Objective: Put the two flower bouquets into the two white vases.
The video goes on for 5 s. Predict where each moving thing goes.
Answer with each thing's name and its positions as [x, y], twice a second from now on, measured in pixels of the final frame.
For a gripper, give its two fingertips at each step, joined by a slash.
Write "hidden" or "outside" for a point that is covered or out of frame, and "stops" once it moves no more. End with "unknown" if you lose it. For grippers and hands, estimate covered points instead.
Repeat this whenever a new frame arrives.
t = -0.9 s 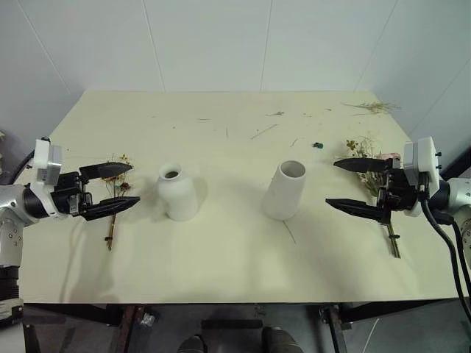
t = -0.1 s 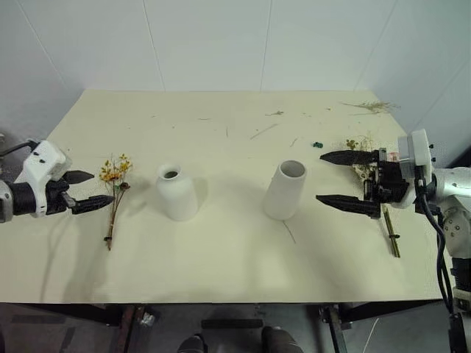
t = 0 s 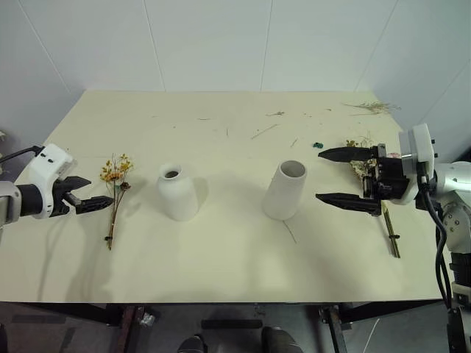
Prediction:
yellow dried flower bouquet: [115, 194] [115, 194] [115, 194] [115, 194] [114, 179] [103, 84] [151, 63] [161, 75] [164, 107] [174, 136] [174, 141]
left gripper: [91, 182]/[114, 200] [97, 197]/[122, 208] [106, 203]/[134, 213] [109, 212]/[127, 217] [113, 201]/[119, 203] [125, 128]/[130, 130] [165, 116]/[170, 119] [173, 127]/[177, 129] [172, 141]/[180, 146] [152, 155]/[165, 178] [149, 158]/[158, 190]
right gripper: [318, 154]/[316, 195] [311, 160]/[309, 200] [307, 160]/[305, 201] [308, 158]/[304, 199] [311, 155]/[307, 196] [315, 153]/[308, 191] [322, 148]/[312, 186] [328, 145]/[316, 184] [330, 144]/[316, 183] [337, 145]/[322, 179] [394, 179]/[370, 193]

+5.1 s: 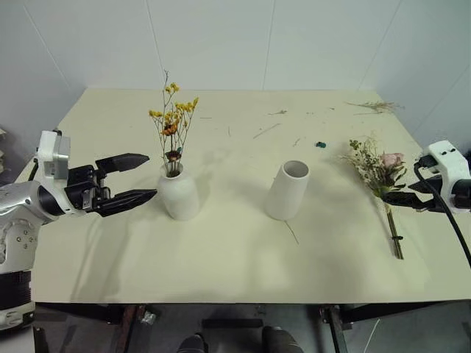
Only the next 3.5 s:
pink rose bouquet: [377, 185] [377, 185] [364, 184] [369, 78] [353, 44] [336, 60] [312, 90] [289, 115]
left gripper: [149, 158]/[158, 191] [159, 162]/[167, 197] [166, 157]/[174, 194] [175, 153]/[178, 187] [178, 149]/[182, 181] [180, 146]/[186, 179] [170, 148]/[179, 181] [155, 152]/[165, 184]
right gripper: [408, 187]/[381, 197] [395, 203]/[372, 209] [386, 206]/[377, 209] [361, 126]/[356, 130] [328, 95]/[324, 99] [310, 114]/[306, 118] [320, 139]/[312, 151] [348, 157]/[335, 185]

